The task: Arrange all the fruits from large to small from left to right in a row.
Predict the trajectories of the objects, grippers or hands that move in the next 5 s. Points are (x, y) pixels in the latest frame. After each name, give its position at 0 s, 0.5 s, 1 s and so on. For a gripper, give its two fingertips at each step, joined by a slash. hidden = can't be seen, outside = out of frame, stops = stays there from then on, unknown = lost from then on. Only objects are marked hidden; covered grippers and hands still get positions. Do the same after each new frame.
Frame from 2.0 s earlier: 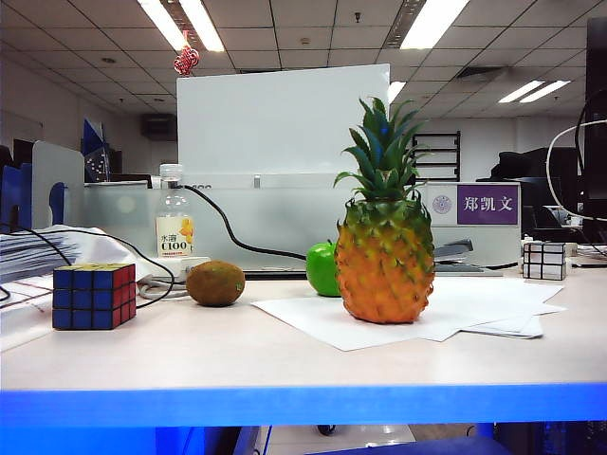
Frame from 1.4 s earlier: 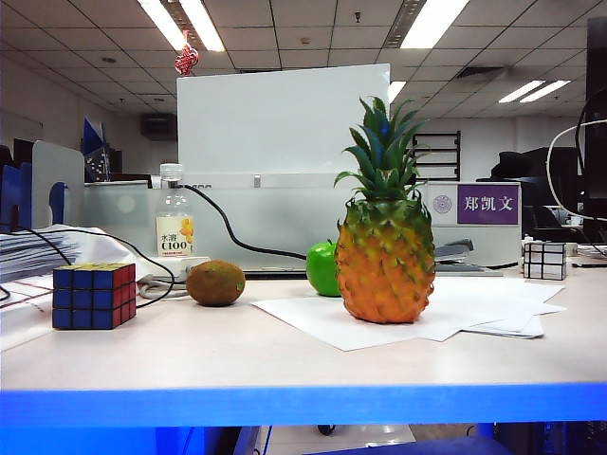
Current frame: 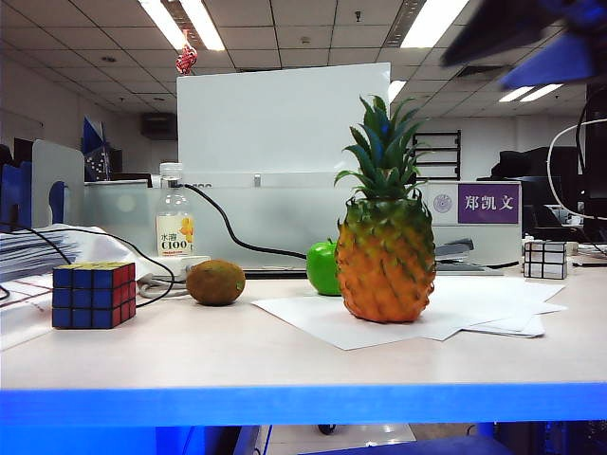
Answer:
pineapple: (385, 227) (385, 227) (386, 227) (387, 227) (374, 224) (238, 205) (220, 230) (222, 225) (218, 230) stops
robot's right gripper: (446, 69)/(504, 90) (382, 119)/(433, 128) (364, 149)/(414, 152) (368, 140)/(387, 142) (371, 140)/(375, 140) (232, 74)/(237, 76) (193, 109)/(199, 111) (155, 114)/(229, 128) (175, 26)/(245, 46) (258, 46)/(305, 58) (223, 185)/(263, 199)

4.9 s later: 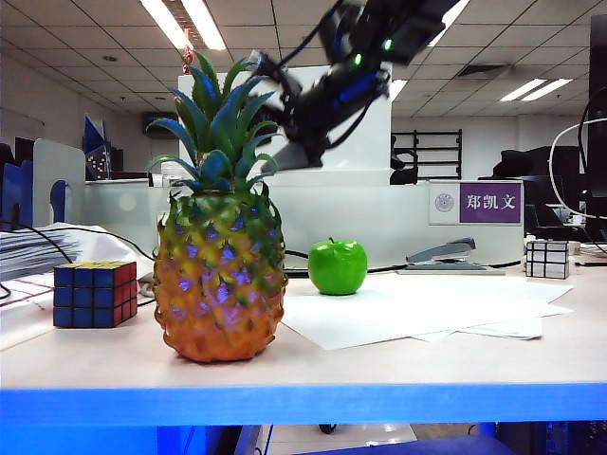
brown kiwi: hidden hidden hidden hidden (285, 56) hidden hidden hidden (546, 13) hidden (605, 248)
robot's right gripper: (227, 150)/(268, 166) (209, 225)/(248, 239) (203, 267)/(241, 275) (209, 285)/(228, 285) (246, 139)/(265, 143) outside outside outside outside outside outside

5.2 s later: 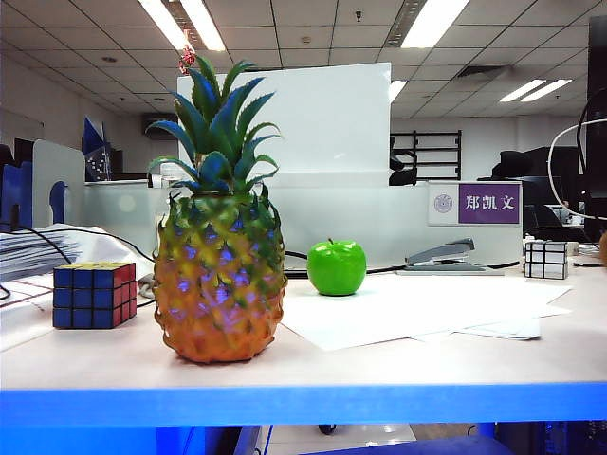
brown kiwi: (605, 248) (596, 298) (598, 303) (601, 312) stops
green apple: (336, 268) (336, 268) (336, 268) (336, 268) (336, 268) (336, 268) (336, 268) (336, 268) (332, 267) (322, 265) (324, 252)
robot's right gripper: outside (599, 307)/outside (600, 313)/outside (590, 311)/outside (556, 264)/outside (476, 164)/(539, 178) (385, 197)/(431, 211) (324, 220)/(367, 230) (314, 241)/(358, 246) (300, 258)/(345, 257) (300, 261)/(338, 260)

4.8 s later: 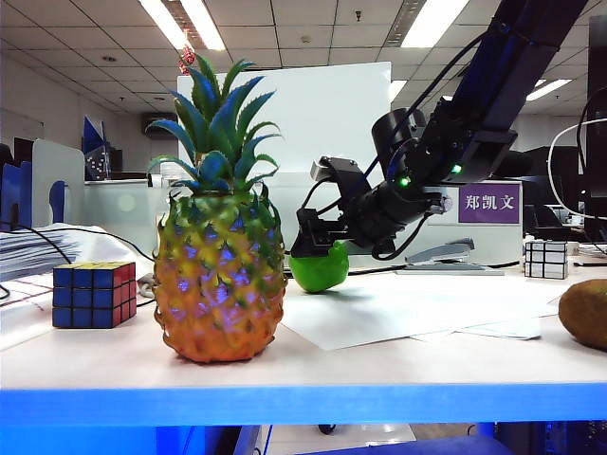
green apple: (319, 264) (333, 231) (371, 155) (452, 123) (444, 219) (414, 281) (410, 297) (410, 301) (409, 297) (411, 281) (413, 297)
robot's right gripper: (298, 261)/(343, 260) (305, 256)/(344, 257) (341, 154)/(384, 164) (439, 86)/(493, 109) (396, 211)/(450, 225) (378, 255)/(431, 264) (374, 275)/(427, 283) (372, 277)/(430, 286) (370, 280)/(435, 290) (370, 259)/(435, 270) (372, 275)/(438, 285)

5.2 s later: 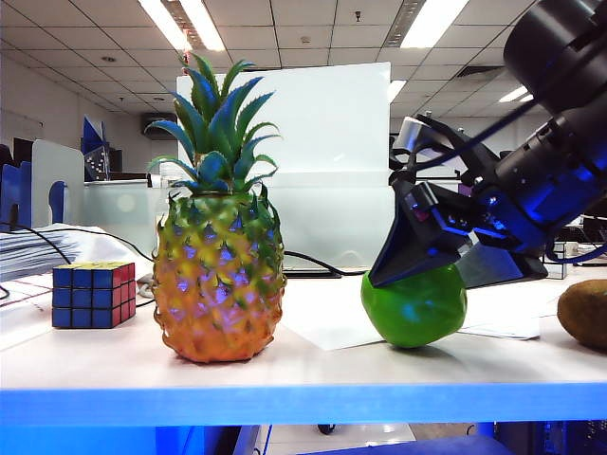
robot's left gripper: outside outside (1, 68)/outside (1, 68)/outside outside outside outside outside outside outside outside
robot's right gripper: (372, 279)/(438, 289) (377, 277)/(435, 289) (368, 262)/(433, 276) (351, 91)/(409, 132) outside outside outside outside stops

